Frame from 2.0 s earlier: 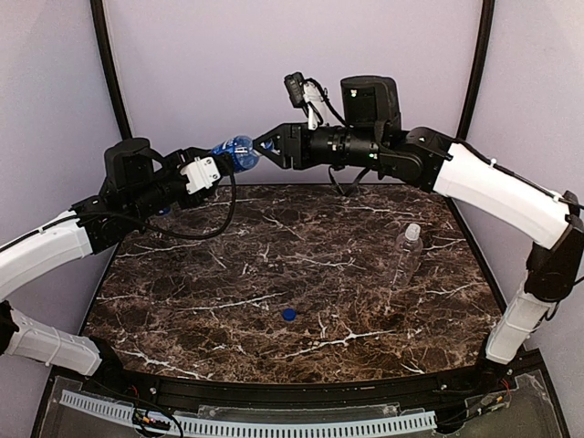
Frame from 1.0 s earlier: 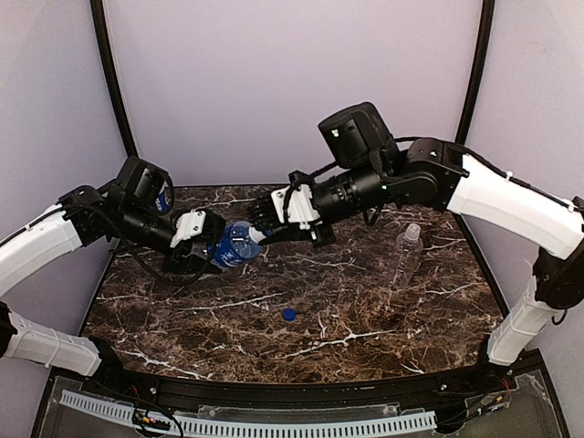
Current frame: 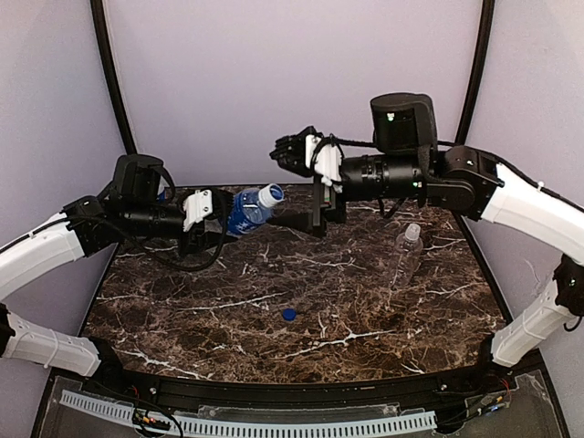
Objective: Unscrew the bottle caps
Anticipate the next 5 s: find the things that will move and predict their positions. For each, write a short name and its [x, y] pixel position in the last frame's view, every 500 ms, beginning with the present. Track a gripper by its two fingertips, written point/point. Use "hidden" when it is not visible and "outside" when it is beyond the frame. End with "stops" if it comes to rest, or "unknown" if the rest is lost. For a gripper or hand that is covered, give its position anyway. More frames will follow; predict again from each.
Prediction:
blue-label plastic bottle: [239, 217] [230, 182] [229, 180] [232, 195] [228, 265] [233, 260] [236, 217] [235, 201] [234, 207] [233, 257] [235, 261]
white cap with blue top: [272, 194] [265, 157] [266, 155] [265, 173] [263, 250] [272, 245] [272, 197] [270, 179] [271, 187] [269, 242] [273, 249]
robot's left gripper: [234, 216]/[236, 238] [222, 180]/[231, 199] [221, 175]/[230, 194] [227, 194]/[234, 214] [230, 266]/[226, 286] [233, 263]/[230, 284] [234, 214]/[238, 234] [227, 196]/[234, 215] [226, 195]/[233, 215] [234, 252]/[233, 272] [229, 274]/[225, 293]
robot's right gripper: [268, 221]/[271, 158] [256, 152]/[281, 143] [254, 154]/[269, 151] [258, 182]/[264, 174] [265, 263]/[259, 249] [273, 281]/[249, 236] [270, 172]/[288, 138] [264, 173]/[283, 169] [262, 179]/[270, 177] [267, 252]/[265, 238] [270, 271]/[261, 260]

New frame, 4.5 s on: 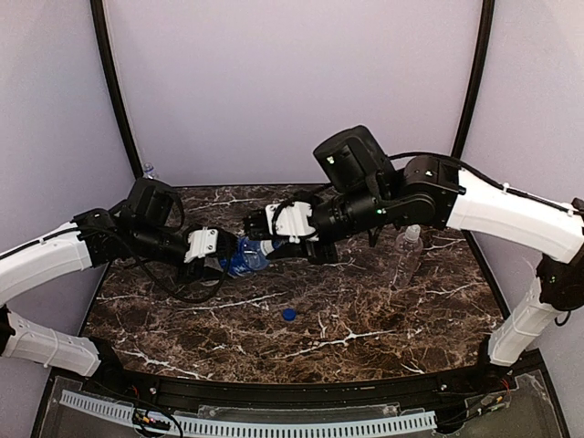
blue-label plastic bottle: [233, 260] [235, 262] [238, 255] [240, 213] [239, 211] [237, 227] [233, 270] [233, 284] [233, 284] [231, 247] [205, 203]
white cap with blue top: [269, 245] [273, 249] [276, 244] [276, 195] [275, 192] [273, 212] [271, 264] [275, 272] [286, 252] hidden hidden
robot's left gripper: [234, 256]/[232, 276] [228, 274]/[224, 292] [239, 250]/[238, 269] [234, 210]/[239, 228] [233, 208]/[238, 225] [233, 209]/[238, 226] [235, 271]/[232, 288] [229, 284]/[225, 300] [230, 282]/[227, 298] [227, 242]/[231, 257] [204, 209]/[212, 219]
robot's right gripper: [267, 257]/[264, 243] [270, 271]/[261, 260] [270, 271]/[257, 214] [260, 173]/[283, 152] [265, 193]/[284, 184] [268, 198]/[277, 193] [274, 274]/[271, 260] [274, 278]/[266, 270] [284, 262]/[278, 253] [296, 238]/[296, 224] [314, 332]/[315, 323]

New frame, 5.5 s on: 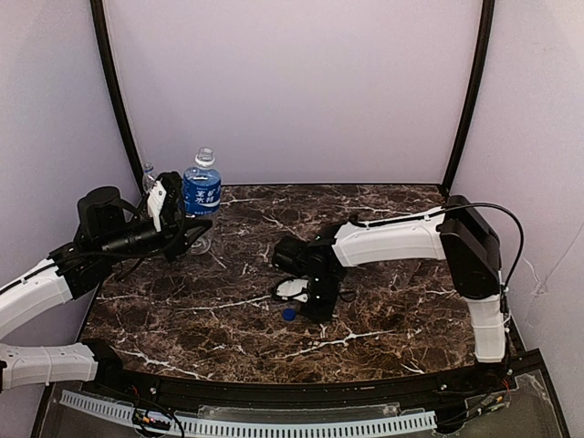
blue-label plastic bottle: [201, 202] [201, 202] [204, 208] [207, 216] [212, 221] [230, 245] [228, 252] [223, 248] [182, 228] [109, 232] [127, 241]
robot's left gripper: [203, 211]/[210, 222] [204, 210]/[211, 221] [213, 219]/[216, 232] [218, 225]/[219, 239] [217, 213]/[220, 248] [212, 193]/[217, 221] [215, 201]/[217, 217] [216, 209]/[217, 216] [167, 174]/[173, 178] [106, 189]/[113, 190] [117, 196]/[124, 198]
robot's right gripper: [317, 321]/[320, 312] [311, 325]/[322, 293] [258, 230]/[278, 191] [207, 225]/[215, 189] [211, 218]/[215, 198] [224, 251]/[228, 232] [222, 253]/[225, 235] [223, 252]/[227, 234] [224, 244]/[243, 203] [241, 219]/[265, 177] [263, 220]/[292, 182]

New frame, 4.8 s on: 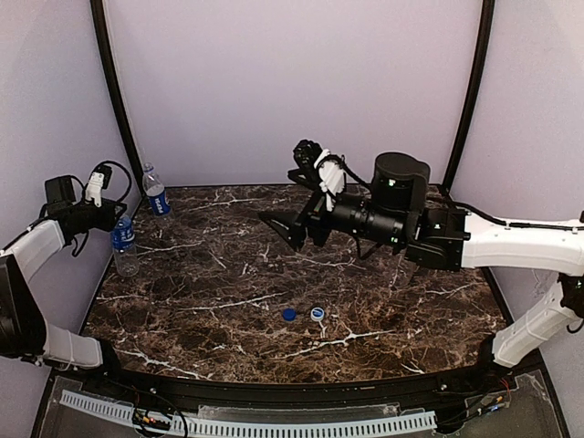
blue-label plastic bottle: [124, 245] [133, 234] stops
clear bottle with white cap: [406, 257] [406, 257] [406, 257] [406, 257] [406, 257] [406, 257] [406, 257] [406, 257] [404, 258] [340, 220] [259, 198]
robot's left gripper: [117, 205]/[124, 206] [119, 196]/[125, 197] [121, 200]/[128, 201] [118, 201]/[134, 204] [100, 181]/[124, 182] [118, 159]/[140, 164] [132, 177]/[149, 183] [132, 179]/[150, 184] [133, 178]/[149, 184] [134, 177]/[150, 186] [183, 188]/[191, 220]
robot's right gripper: [260, 215]/[288, 176] [271, 215]/[303, 180] [274, 219]/[306, 185] [276, 219]/[308, 185] [339, 175]/[380, 167] [404, 209]/[436, 204] [406, 227]/[426, 223] [403, 231]/[419, 228] [404, 231]/[414, 229] [359, 196]/[369, 195] [277, 166]/[283, 166]

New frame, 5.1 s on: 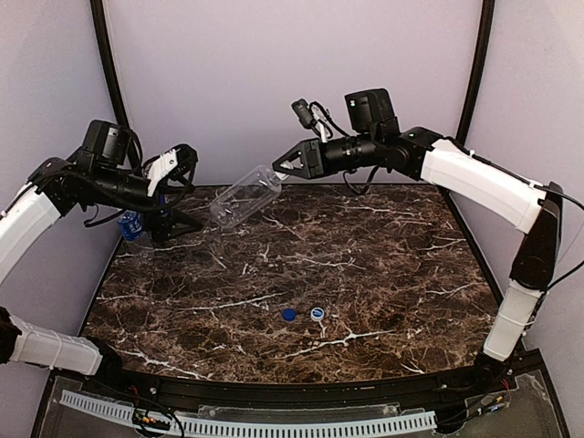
clear bottle with white cap: [247, 195] [245, 195] [244, 189] [252, 193] [244, 185] [246, 187] [247, 189] [248, 189] [249, 192] [252, 216] [256, 251]
robot's left gripper: [193, 189]/[200, 226] [237, 190]/[245, 224] [238, 188]/[245, 211] [237, 182]/[243, 209] [232, 171]/[240, 197] [233, 171]/[240, 198] [236, 173]/[242, 201] [237, 175]/[243, 202] [237, 176]/[243, 203] [245, 212]/[247, 241] [249, 250]/[245, 277]
robot's right gripper: [275, 167]/[281, 167] [271, 166]/[276, 165] [267, 163]/[280, 162] [277, 166]/[294, 168] [281, 178]/[291, 181] [282, 178]/[286, 180] [279, 179]/[283, 181] [279, 182]/[285, 183] [285, 184]/[286, 184] [286, 217]/[288, 212] [290, 248]/[286, 234]

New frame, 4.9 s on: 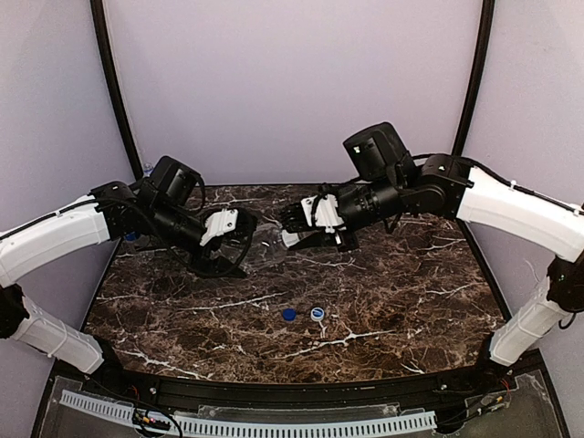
clear bottle with white cap: [256, 251] [256, 247] [256, 220] [249, 203] [248, 204] [251, 214] [254, 255] [259, 258] [260, 238] [254, 215] [250, 202]
robot's left gripper: [249, 248]/[245, 276] [252, 247]/[248, 274] [243, 217]/[250, 244] [232, 194]/[242, 219] [232, 193]/[242, 219] [238, 207]/[245, 234] [247, 252]/[244, 279] [245, 256]/[242, 283] [244, 228]/[246, 255] [236, 190]/[243, 216] [235, 189]/[242, 216]
robot's right gripper: [290, 247]/[286, 233] [292, 256]/[279, 219] [296, 214]/[302, 171] [283, 182]/[301, 183] [275, 189]/[284, 191] [280, 201]/[283, 199] [289, 260]/[287, 247] [287, 271]/[276, 243] [285, 231]/[294, 173] [279, 189]/[298, 186] [277, 199]/[286, 199]

